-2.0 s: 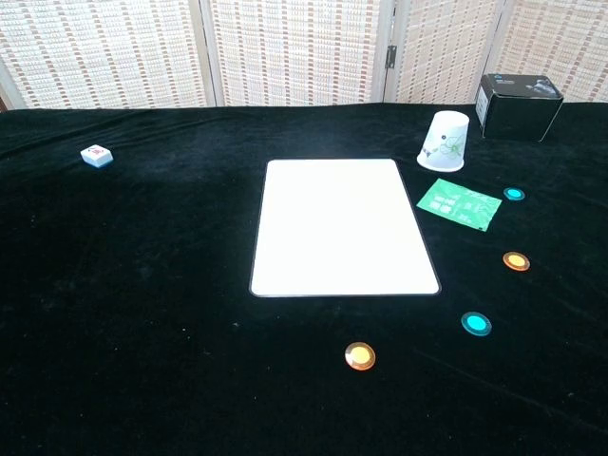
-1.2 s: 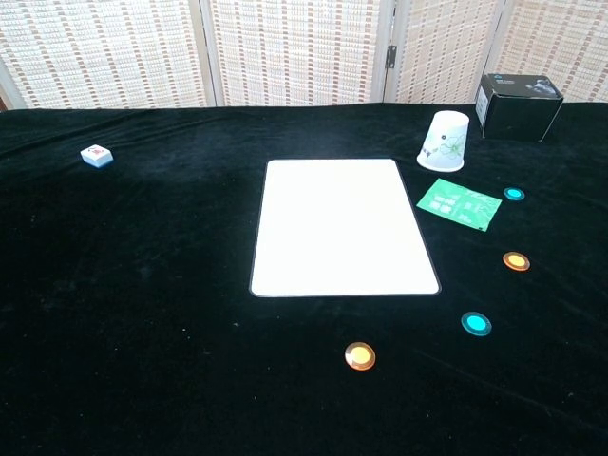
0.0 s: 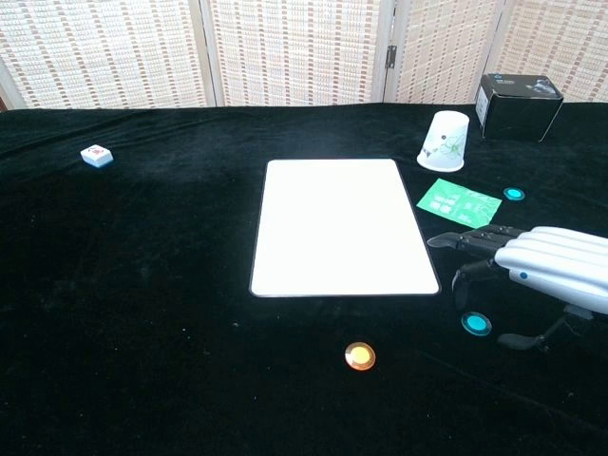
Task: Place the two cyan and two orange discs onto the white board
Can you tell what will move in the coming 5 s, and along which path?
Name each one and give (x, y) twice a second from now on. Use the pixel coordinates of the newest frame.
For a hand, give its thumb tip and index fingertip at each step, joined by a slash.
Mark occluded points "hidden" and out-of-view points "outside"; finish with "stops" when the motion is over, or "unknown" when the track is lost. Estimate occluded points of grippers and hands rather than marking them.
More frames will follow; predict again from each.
cyan disc: (476, 324) (476, 324) (478, 326) (439, 273) (362, 259) (333, 272) stops
white and black robot hand: (501, 339)/(461, 306) (495, 339)/(463, 313) (493, 338)/(467, 316) (449, 286)/(428, 263) (373, 271)/(353, 251) (386, 242)/(343, 195) (516, 171)/(491, 134) (555, 182)/(537, 154) (528, 198)/(518, 181) (518, 200)/(507, 186) (519, 199)/(509, 185)

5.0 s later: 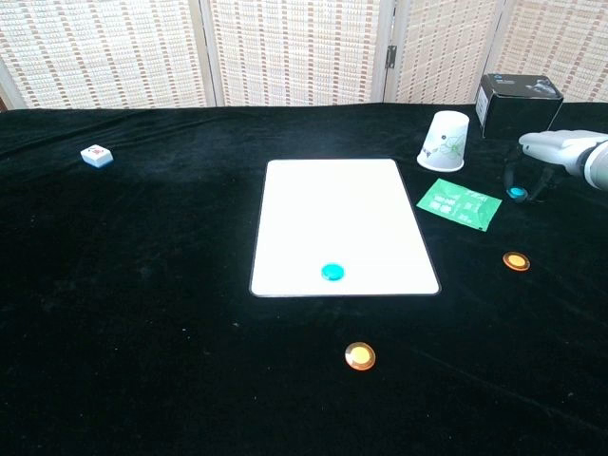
cyan disc: (517, 193) (489, 186) (408, 234) (373, 265) (368, 271) stops
orange disc: (516, 261) (516, 261) (516, 261) (516, 261) hidden (516, 261) (516, 261) (516, 261) (516, 261) (496, 244) (418, 214)
white and black robot hand: (519, 199)/(509, 185) (492, 196)/(479, 181) (414, 247)/(393, 230) (380, 275)/(354, 257) (374, 275)/(338, 252) (450, 245)/(417, 220) (521, 253)/(490, 229) (530, 270)/(501, 247) (528, 273)/(503, 253) (508, 256)/(485, 236) (428, 224)/(406, 207)

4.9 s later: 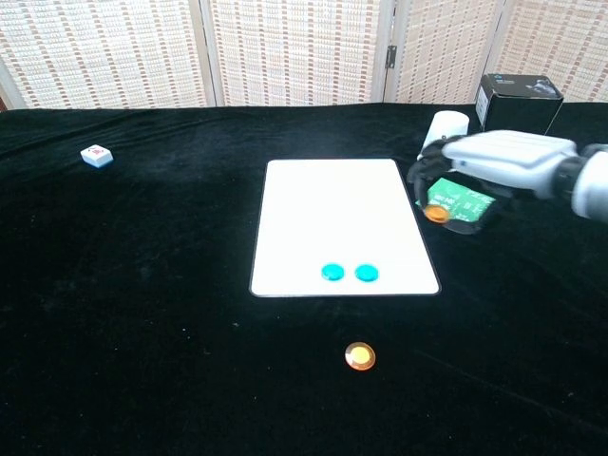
orange disc: (436, 214) (348, 215) (329, 224) stops
orange disc: (360, 356) (360, 356) (360, 356) (360, 356) (360, 356) (360, 356) (360, 356) (360, 352) (358, 330) (356, 290) (365, 233)
white and black robot hand: (446, 224)/(424, 206) (356, 224)/(337, 210) (340, 222)/(310, 193) (355, 224)/(322, 198) (399, 300)/(354, 276) (390, 352)/(340, 332) (381, 365)/(331, 347) (376, 363)/(329, 347) (371, 342)/(335, 327) (368, 300)/(339, 287) (372, 244)/(351, 231)

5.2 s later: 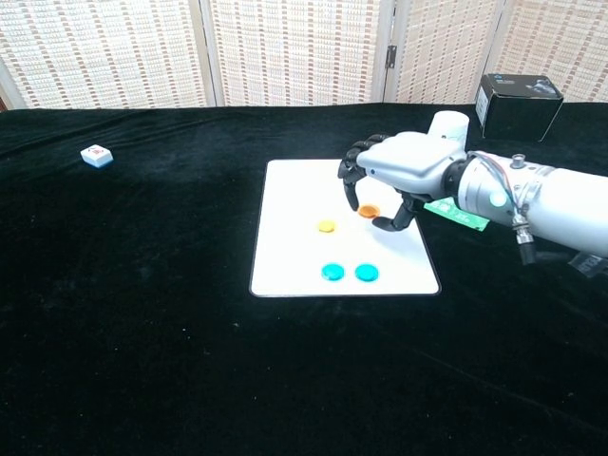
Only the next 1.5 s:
orange disc: (369, 211) (358, 213) (353, 221) (353, 221)
white and black robot hand: (374, 221)/(355, 209) (364, 223)/(346, 211) (360, 228)/(333, 208) (389, 179)/(351, 142)

